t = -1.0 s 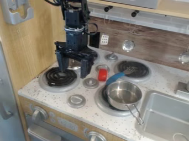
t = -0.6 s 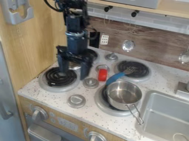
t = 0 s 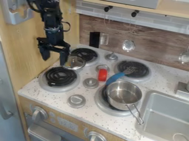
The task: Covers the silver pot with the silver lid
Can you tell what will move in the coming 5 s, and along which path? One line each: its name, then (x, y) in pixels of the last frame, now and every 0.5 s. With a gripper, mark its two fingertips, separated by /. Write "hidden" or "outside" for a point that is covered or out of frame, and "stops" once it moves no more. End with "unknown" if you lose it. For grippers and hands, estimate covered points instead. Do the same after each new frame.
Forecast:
silver lid: (73, 63) (73, 63) (73, 63) (73, 62) (74, 62) (74, 62) (74, 62) (74, 62) (74, 62) (75, 62) (89, 65)
black robot gripper: (45, 60)/(62, 66) (49, 57)/(65, 61) (53, 57)/(69, 61) (54, 60)/(70, 64) (53, 60)/(69, 64) (60, 56)/(75, 60) (64, 52)/(79, 55) (67, 54)/(82, 58) (69, 58)/(81, 61) (73, 61)/(77, 63) (86, 66)/(90, 67)

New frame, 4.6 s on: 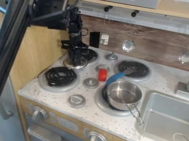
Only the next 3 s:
silver lid: (76, 62) (92, 66) (109, 70) (122, 76) (126, 86) (126, 90) (126, 91)
black robot gripper: (73, 62)/(77, 63) (89, 67)/(93, 68) (106, 71)/(110, 72) (120, 77)/(124, 78) (124, 87)/(128, 89) (124, 91)/(129, 93) (119, 91)/(134, 95)

